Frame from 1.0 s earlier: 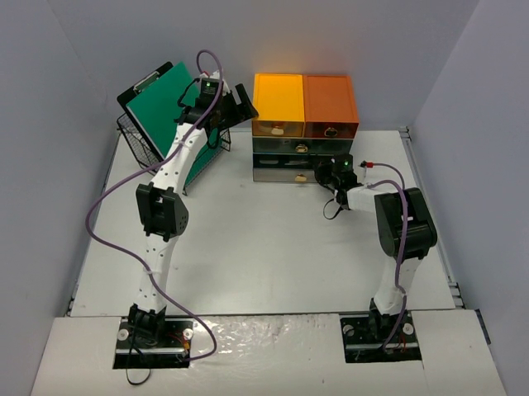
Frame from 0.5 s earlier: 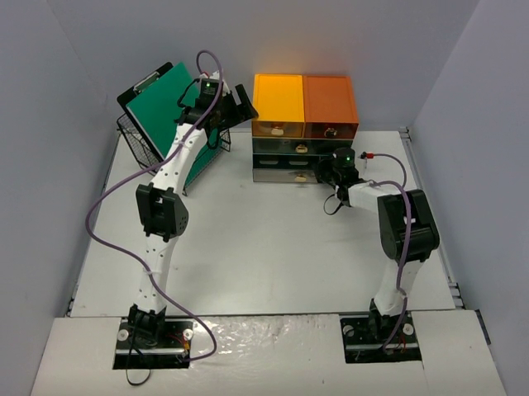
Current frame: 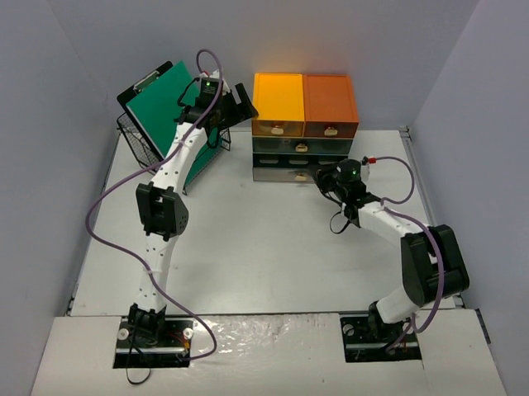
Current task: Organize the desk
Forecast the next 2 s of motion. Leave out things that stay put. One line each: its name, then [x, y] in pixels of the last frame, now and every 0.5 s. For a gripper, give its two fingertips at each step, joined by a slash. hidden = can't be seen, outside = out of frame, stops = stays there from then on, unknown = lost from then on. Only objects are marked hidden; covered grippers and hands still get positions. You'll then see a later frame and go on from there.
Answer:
robot's left gripper: [236, 123]/[254, 114] [236, 123]/[254, 115] [236, 123]/[254, 115] [233, 123]/[252, 116] [213, 142]/[243, 140]
robot's right gripper: [311, 168]/[311, 168] [313, 183]/[313, 183] [309, 166]/[309, 166] [312, 167]/[313, 168] [310, 152]/[329, 168]

